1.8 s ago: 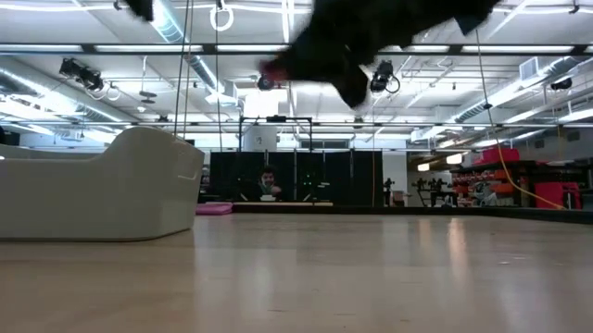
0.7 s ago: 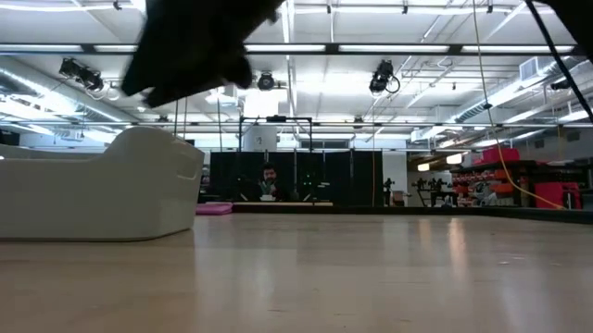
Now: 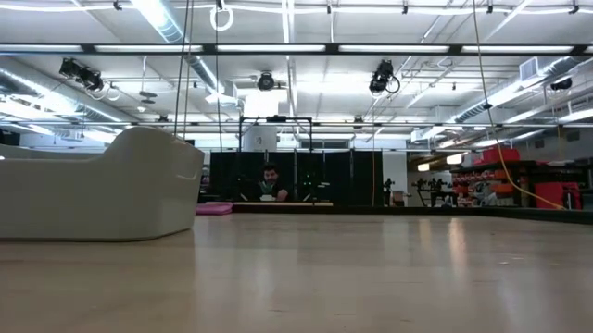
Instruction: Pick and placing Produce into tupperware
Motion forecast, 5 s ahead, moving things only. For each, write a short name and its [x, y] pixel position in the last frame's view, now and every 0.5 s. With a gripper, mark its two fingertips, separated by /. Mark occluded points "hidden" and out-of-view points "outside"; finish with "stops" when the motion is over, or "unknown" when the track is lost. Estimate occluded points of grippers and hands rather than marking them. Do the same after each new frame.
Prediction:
pinkish red produce: hidden hidden hidden hidden [590, 279] [358, 168] [126, 56] hidden hidden hidden hidden
robot's left gripper: outside outside outside outside outside outside outside outside outside [111, 6]/[111, 5] outside
robot's right gripper: outside outside outside outside outside [382, 221]/[381, 217] [98, 49]/[105, 55] [106, 74]/[129, 94] outside outside outside/[433, 6]

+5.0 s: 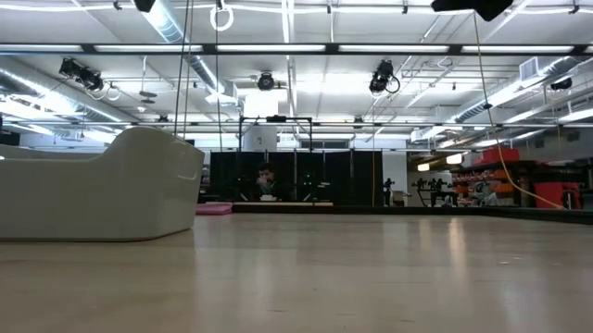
robot's left gripper: outside outside [178, 25]/[178, 23] [172, 20]/[172, 18] [166, 63]/[164, 61] [155, 109]/[153, 106] [140, 148]/[139, 147] [143, 111]/[141, 108] [141, 65]/[138, 60] [135, 40]/[133, 36] [135, 43]/[133, 40]
robot's right gripper: outside/[433, 6] outside/[429, 3] outside/[434, 9] [452, 30]/[430, 51] [474, 56]/[452, 75] [480, 127]/[461, 140] [488, 135]/[472, 153] [489, 67]/[470, 93] [502, 4]/[479, 36] outside/[487, 14] outside/[487, 13]

